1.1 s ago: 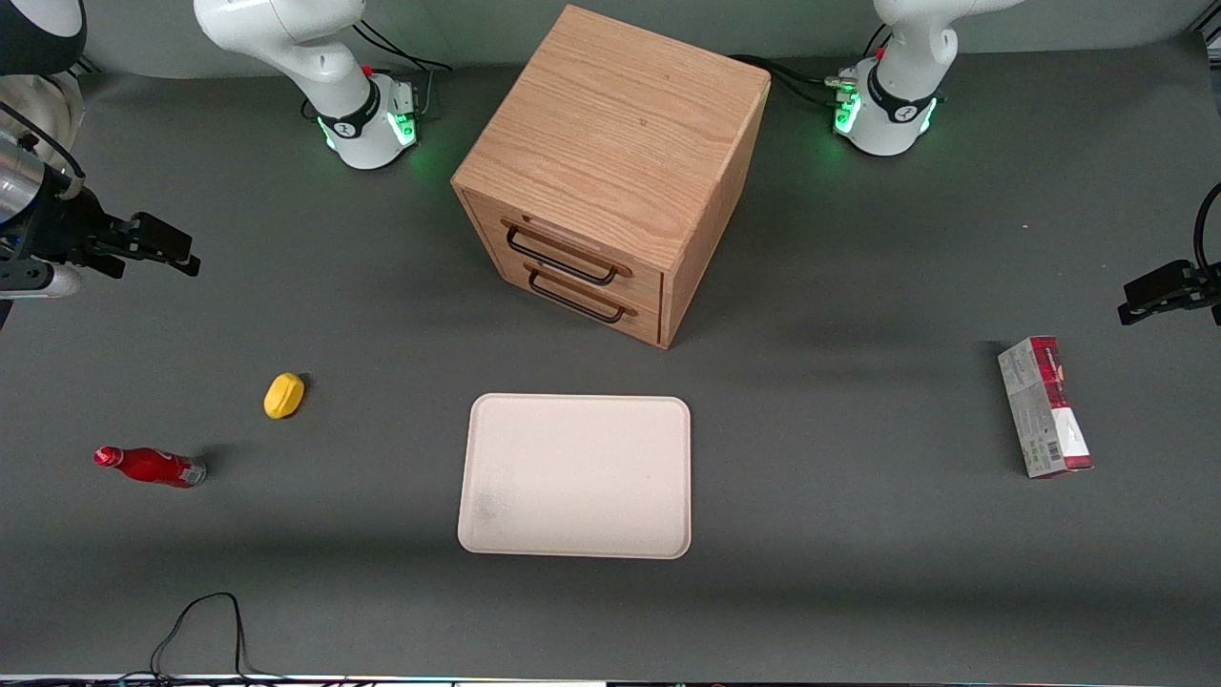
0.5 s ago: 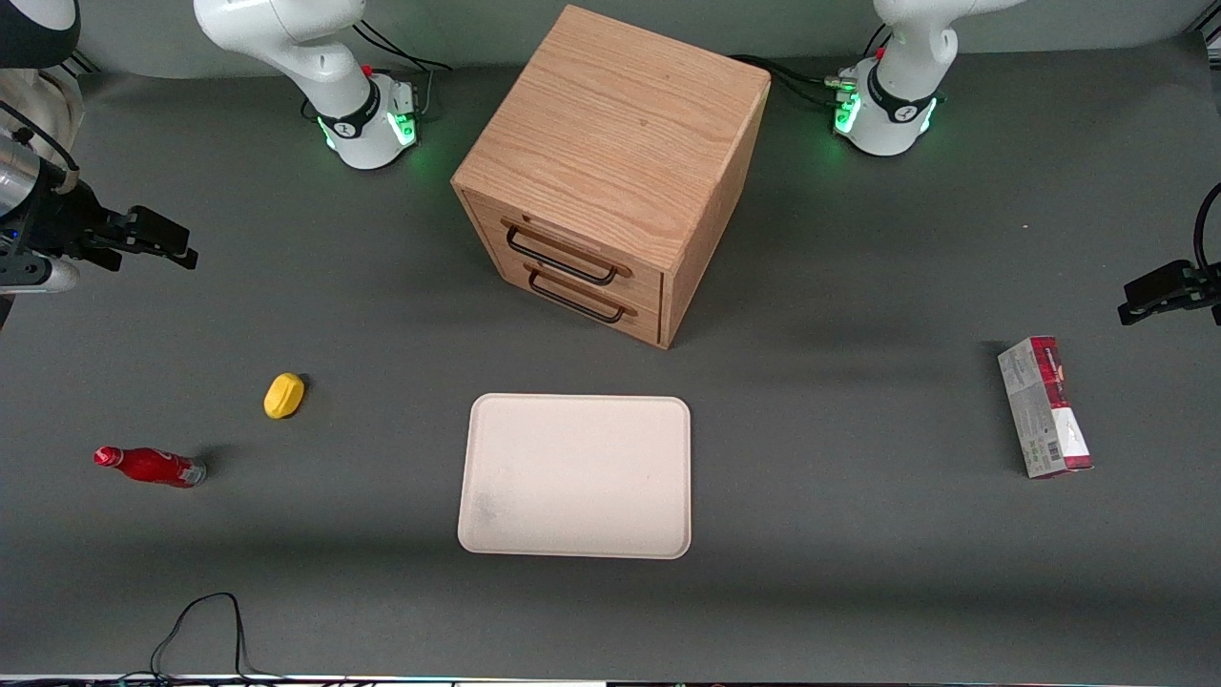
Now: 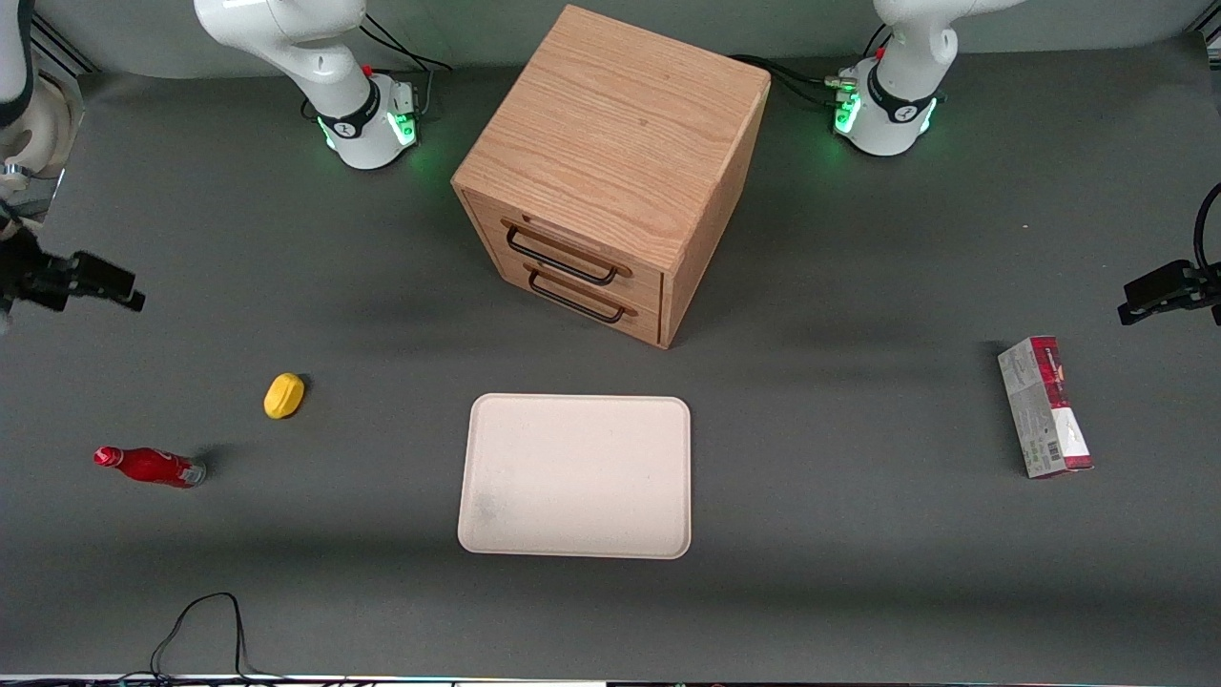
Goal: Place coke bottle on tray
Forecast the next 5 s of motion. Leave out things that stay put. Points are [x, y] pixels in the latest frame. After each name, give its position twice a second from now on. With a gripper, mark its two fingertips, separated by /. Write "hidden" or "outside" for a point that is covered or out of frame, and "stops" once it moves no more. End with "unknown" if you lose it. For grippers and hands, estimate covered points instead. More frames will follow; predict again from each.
red coke bottle: [156, 466] [156, 466] [156, 466] [156, 466] [157, 466] [158, 467] [154, 464] [180, 452] [293, 433] [415, 447] [468, 490]
gripper: [71, 303]/[142, 303] [16, 420]/[90, 416] [49, 475]/[111, 464] [86, 475]/[143, 464] [98, 466]/[152, 454] [121, 466]/[143, 461] [118, 467]/[140, 464] [112, 444]/[137, 444] [263, 416]/[291, 419] [390, 437]/[416, 439] [439, 484]/[463, 485]

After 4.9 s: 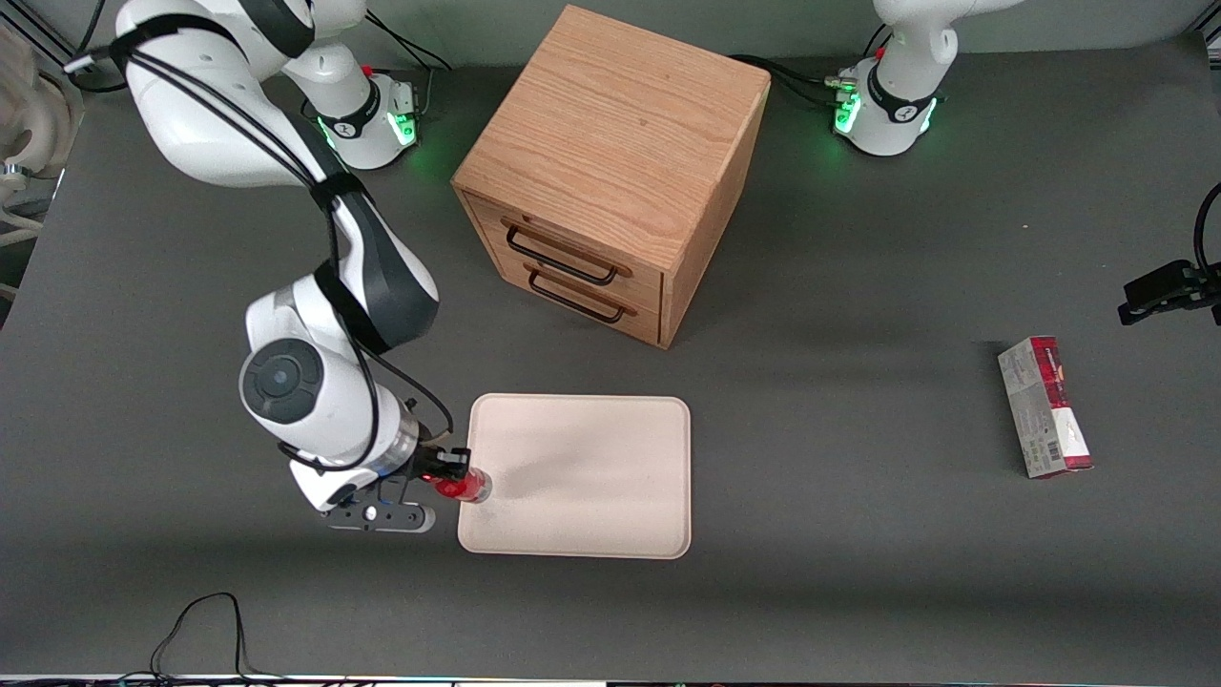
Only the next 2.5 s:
red coke bottle: [462, 485] [481, 501] stops
gripper: [432, 475]/[455, 475] [452, 494]/[475, 495] [447, 503]/[497, 504] [391, 498]/[453, 499] [245, 426]/[314, 420] [157, 301]/[228, 294]

